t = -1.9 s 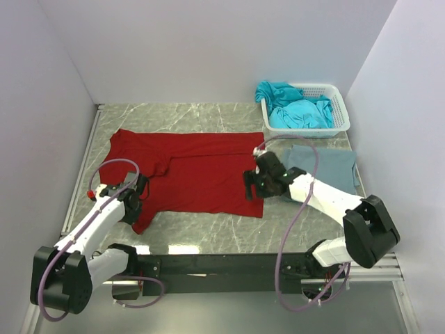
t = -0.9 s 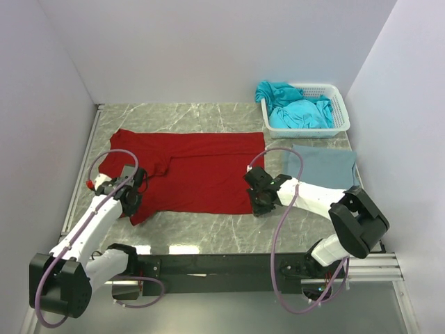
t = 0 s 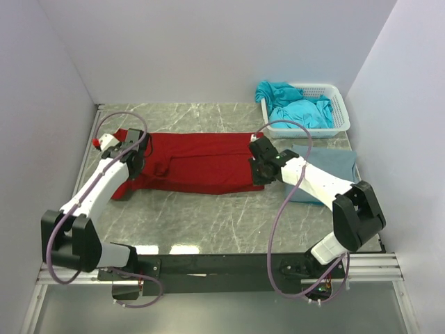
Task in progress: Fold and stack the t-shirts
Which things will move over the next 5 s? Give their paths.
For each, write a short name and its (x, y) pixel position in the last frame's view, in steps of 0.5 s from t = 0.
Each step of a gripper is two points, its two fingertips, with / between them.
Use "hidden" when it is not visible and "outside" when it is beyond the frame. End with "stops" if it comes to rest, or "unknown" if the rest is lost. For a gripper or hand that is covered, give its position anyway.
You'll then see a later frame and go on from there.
robot's left gripper: (132, 172)/(132, 172) (131, 163)/(131, 162) (135, 154)/(137, 152) (125, 144)/(142, 130) (132, 178)/(149, 163) (125, 173)/(140, 158) (122, 150)/(135, 135) (113, 143)/(126, 127) (126, 172)/(138, 154) (127, 158)/(134, 147) (125, 140)/(131, 130)
robot's right gripper: (257, 183)/(257, 183) (254, 168)/(254, 168) (254, 158)/(254, 158) (247, 153)/(266, 152) (250, 170)/(268, 170) (251, 167)/(270, 166) (253, 167)/(272, 166) stops

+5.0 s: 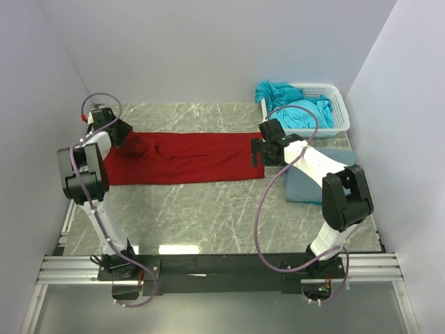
red t-shirt: (184, 158) (184, 158) (184, 158) (183, 155) (183, 154) (184, 154) (196, 154) (201, 160) (204, 165) stops
robot's left gripper: (125, 139)/(132, 129) (121, 131)/(131, 117) (137, 162)/(148, 146) (133, 134)/(144, 120) (126, 141)/(139, 126) (134, 151)/(146, 136) (153, 136)/(165, 125) (191, 122)/(204, 115) (206, 120)/(220, 115) (189, 85)/(207, 81) (181, 198)/(200, 189)
robot's right gripper: (255, 165)/(276, 164) (256, 165)/(276, 164) (256, 165)/(276, 164) (256, 165)/(276, 164) (252, 162)/(272, 161) (233, 142)/(252, 140) (234, 156)/(252, 154) (208, 213)/(225, 206) (192, 213)/(210, 203) (220, 174)/(243, 169) (242, 193)/(263, 192)

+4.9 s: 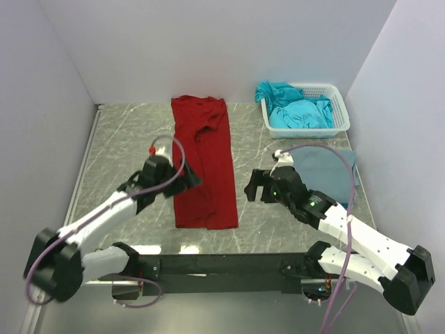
red t-shirt: (204, 165) (204, 165) (204, 165) (204, 165) (204, 166) (202, 182) (201, 174) (201, 162) (201, 158) stops
robot's left gripper: (183, 188)/(201, 180) (173, 227)/(191, 216) (172, 224)/(186, 217) (175, 224)/(185, 220) (181, 225)/(181, 225) (180, 247)/(180, 247) (184, 234)/(184, 234) (183, 188)/(183, 188) (181, 170)/(181, 170) (182, 162)/(182, 162) (180, 162)/(184, 160)
robot's right gripper: (245, 189)/(267, 189) (230, 214)/(249, 211) (228, 221)/(242, 220) (233, 222)/(239, 222) (234, 227)/(234, 227) (238, 245)/(238, 245) (230, 223)/(230, 223) (225, 184)/(225, 184) (223, 166)/(223, 166) (223, 154)/(223, 154) (224, 154)/(224, 154)

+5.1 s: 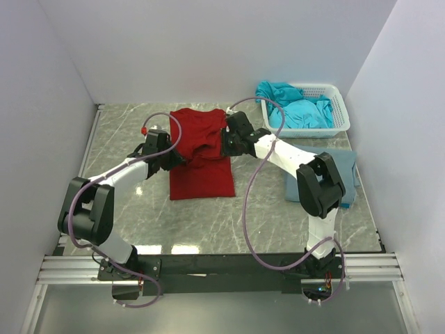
red t-shirt: (201, 154) (201, 154) (201, 154) (201, 154) (201, 154) (202, 158) (207, 171) (210, 178) (213, 187) (215, 179) (216, 173)
robot's left gripper: (179, 162)/(184, 159) (169, 154)/(178, 148) (165, 194)/(174, 187) (168, 204)/(177, 196) (173, 197)/(173, 197) (172, 196)/(172, 196) (174, 210)/(174, 210) (176, 222)/(176, 222) (176, 222)/(176, 222) (176, 198)/(176, 198) (183, 166)/(183, 166)
robot's right gripper: (221, 154)/(227, 153) (218, 156)/(236, 154) (228, 184)/(245, 182) (224, 193)/(241, 192) (223, 193)/(238, 193) (230, 193)/(230, 193) (233, 217)/(233, 217) (236, 224)/(236, 224) (238, 231)/(238, 231) (244, 212)/(244, 212) (246, 185)/(246, 185)

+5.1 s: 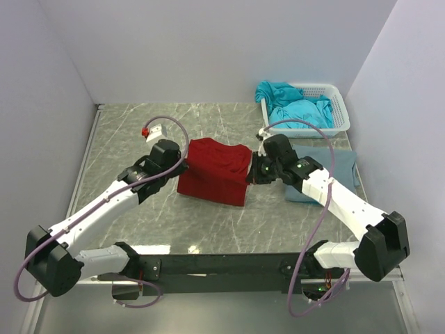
red t-shirt: (216, 172) (215, 168) (215, 167) (216, 166) (216, 166) (216, 166) (215, 166) (215, 166) (238, 172) (268, 173) (290, 167)
robot's left gripper: (183, 161)/(183, 161) (183, 144)/(183, 144) (186, 137)/(186, 137) (178, 131)/(196, 122) (161, 122)/(182, 113) (145, 157)/(163, 145) (143, 163)/(161, 150) (140, 165)/(159, 152) (139, 166)/(159, 154) stops
robot's right gripper: (247, 180)/(247, 180) (247, 163)/(247, 163) (247, 152)/(247, 152) (239, 140)/(255, 142) (243, 153)/(261, 155) (238, 169)/(256, 171) (233, 171)/(246, 172) (233, 170)/(233, 170) (261, 173)/(261, 173) (290, 168)/(290, 168) (306, 155)/(306, 155)

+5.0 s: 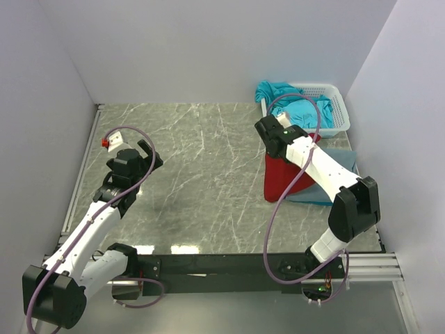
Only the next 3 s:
red t-shirt: (289, 168) (297, 161) (300, 159) (305, 163) (312, 168) (319, 172) (319, 173)
robot's right gripper: (305, 155)/(305, 155) (307, 146)/(307, 146) (305, 143)/(305, 143) (326, 154)/(326, 154) (338, 166)/(357, 164) (330, 151)/(354, 154) (292, 137)/(310, 140)

